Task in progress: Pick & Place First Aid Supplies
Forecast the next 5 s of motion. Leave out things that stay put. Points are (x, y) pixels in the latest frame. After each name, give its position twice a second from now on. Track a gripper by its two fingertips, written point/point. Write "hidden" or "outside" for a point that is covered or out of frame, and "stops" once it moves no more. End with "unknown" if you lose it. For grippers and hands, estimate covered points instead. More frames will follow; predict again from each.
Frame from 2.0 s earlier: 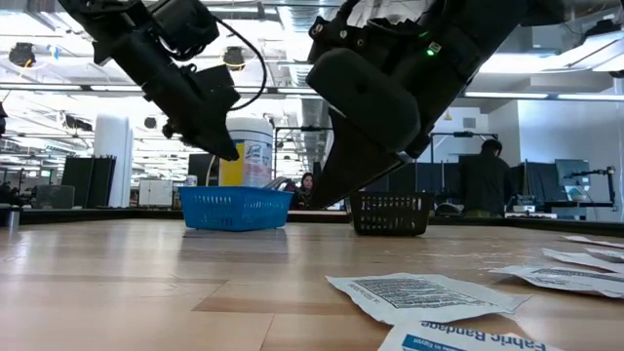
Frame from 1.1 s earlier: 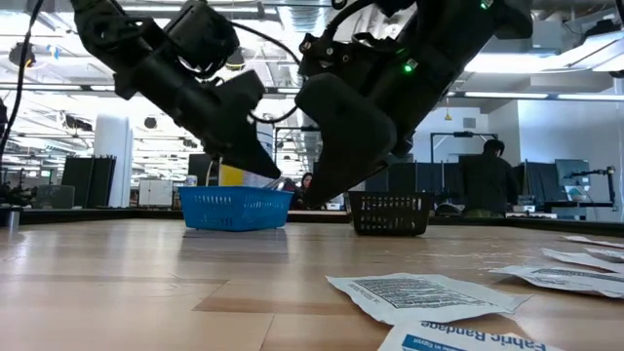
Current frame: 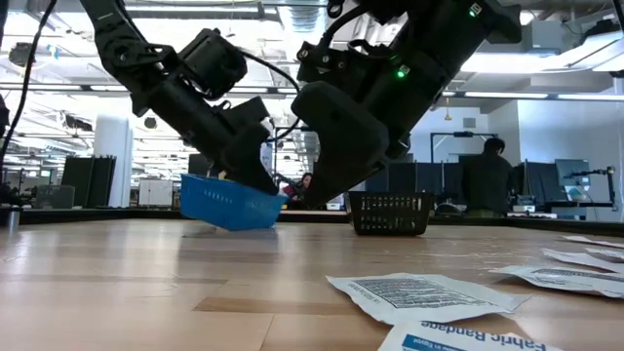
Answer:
square printed bandage packet: (424, 295) (424, 295) (424, 295) (424, 295) (424, 295) (424, 295) (424, 294) (419, 289) (418, 291) (394, 277) (373, 263)
robot's left gripper: (277, 195)/(277, 195) (278, 185)/(278, 185) (262, 186)/(262, 186) (277, 127)/(277, 127) (278, 99)/(278, 99) (278, 101)/(278, 101) (278, 101)/(278, 101) (277, 103)/(277, 103) (274, 80)/(274, 79) (270, 75)/(270, 74) (269, 78)/(269, 77)
robot's right gripper: (308, 205)/(314, 203) (308, 205)/(314, 203) (318, 217)/(324, 214) (334, 237)/(336, 237) (399, 251)/(395, 252) (417, 246)/(408, 247) (428, 290)/(419, 286) (408, 290)/(407, 290) (383, 193)/(381, 195) (397, 283)/(372, 263) (369, 283)/(357, 263)

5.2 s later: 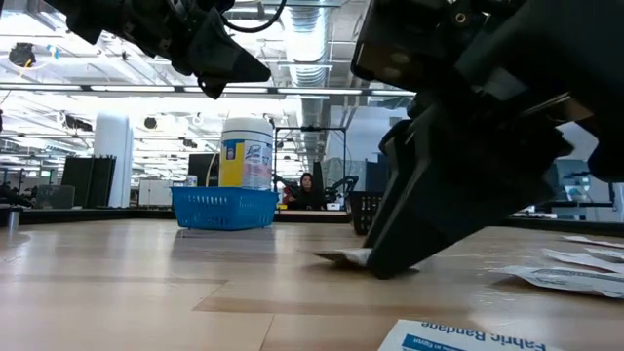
square printed bandage packet: (367, 259) (363, 228) (382, 149) hidden hidden hidden hidden hidden hidden hidden hidden
white bandage packet: (614, 254) (614, 254) (614, 254) (614, 254) (614, 254) (612, 255) (610, 256) (596, 255) (576, 253) (573, 251) (526, 227)
robot's right gripper: (374, 286)/(367, 274) (367, 233)/(367, 232) (381, 151)/(382, 149) (390, 156)/(396, 157) (574, 151)/(572, 151) outside outside (583, 236)/(583, 236) (602, 242)/(602, 242) (590, 290)/(600, 280) (551, 231)/(552, 231)

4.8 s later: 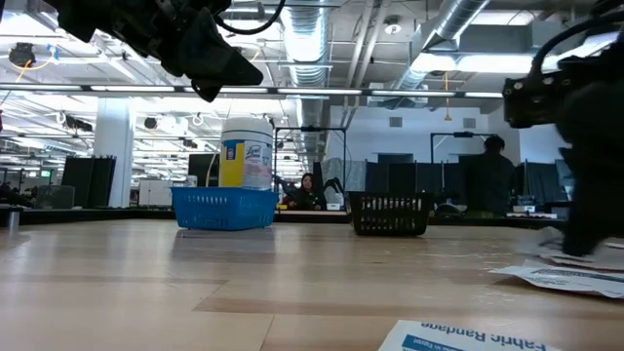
white bandage packet: (565, 245) (468, 201) (403, 186) (389, 190) hidden hidden hidden hidden hidden hidden hidden
narrow white bandage packet: (597, 242) (597, 242) (597, 242) (597, 242) (597, 242) (597, 242) (597, 242) (596, 242) (595, 242) (588, 241) (577, 240)
robot's right gripper: (572, 261)/(575, 257) (478, 199)/(478, 199) (406, 182)/(410, 181) (409, 193)/(417, 187) (541, 191)/(549, 181) (572, 246)/(588, 237) (574, 247)/(580, 242) (536, 200)/(536, 200) (583, 215)/(595, 212) (570, 236)/(594, 225) (555, 252)/(581, 247)

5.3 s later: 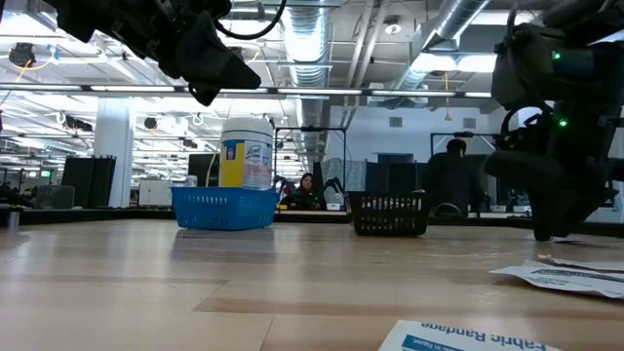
narrow white bandage packet: (570, 240) (502, 187) (433, 134) (380, 110) (346, 106) (339, 107) (335, 108) (334, 95) (334, 78) (334, 64) (334, 63)
robot's left gripper: (259, 85)/(258, 85) (259, 85)/(258, 84) (257, 84)/(257, 83) (301, 116)/(300, 107) (323, 111)/(326, 94) (338, 113)/(343, 98) (345, 125)/(347, 120) (346, 125)/(346, 124) (345, 115)/(345, 114) (338, 71)/(337, 71) (338, 77)/(337, 76)
robot's right gripper: (552, 253)/(567, 250) (536, 239)/(537, 239) (432, 142)/(433, 142) (349, 90)/(351, 91) (334, 89)/(336, 90) (326, 91)/(327, 91) (324, 89)/(325, 90) (321, 85)/(330, 87) (330, 57)/(348, 62) (325, 41)/(335, 68) (311, 54)/(316, 64)

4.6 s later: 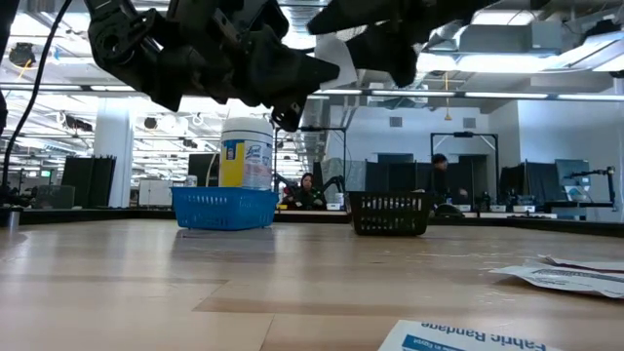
narrow white bandage packet: (334, 61) (334, 63) (333, 64) (333, 64) (333, 64) (332, 64) (331, 64) (332, 72) (317, 103) (248, 173) hidden
robot's left gripper: (338, 74)/(338, 74) (338, 77)/(338, 76) (337, 79)/(337, 78) (337, 79)/(337, 79) (337, 80)/(337, 80) (337, 80)/(336, 80) (337, 80)/(337, 80) (337, 89)/(337, 89) (323, 126)/(323, 125) (244, 168)/(245, 167) (251, 162)/(255, 160)
robot's right gripper: (309, 35)/(320, 64) (312, 55)/(314, 60) (311, 51)/(312, 54) (311, 51)/(313, 55) (308, 41)/(310, 45) (308, 38)/(308, 40) (306, 33)/(307, 34) (310, 35)/(311, 40) (351, 110)/(356, 114) (355, 120)/(359, 125) (355, 120)/(359, 125)

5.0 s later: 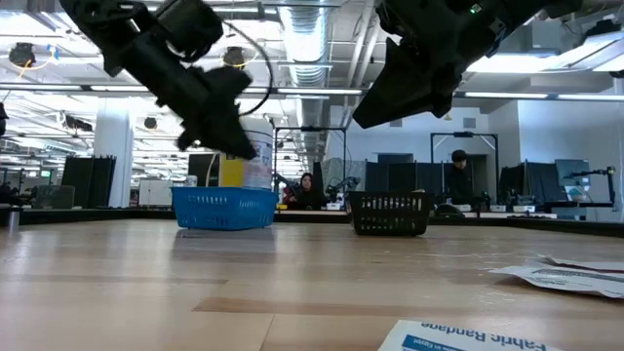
long white bandage packet: (587, 264) (587, 264) (587, 264) (587, 264) (512, 228) (437, 193) (369, 159) (319, 147) (309, 149) (304, 180) (299, 218)
robot's left gripper: (251, 162)/(255, 160) (291, 88)/(291, 82) (300, 63)/(300, 57) (300, 67)/(300, 61) (299, 67)/(299, 61) (295, 70)/(294, 63) (283, 89)/(282, 81) (280, 116)/(281, 109) (282, 140)/(283, 135) stops
robot's right gripper: (355, 120)/(359, 125) (368, 113)/(372, 123) (445, 150)/(447, 158) (546, 265)/(546, 263) (513, 262)/(512, 261) (400, 186)/(400, 186) (339, 133)/(339, 133) (296, 120)/(296, 120) (293, 126)/(293, 126) (291, 128)/(291, 128) (297, 179)/(299, 179)

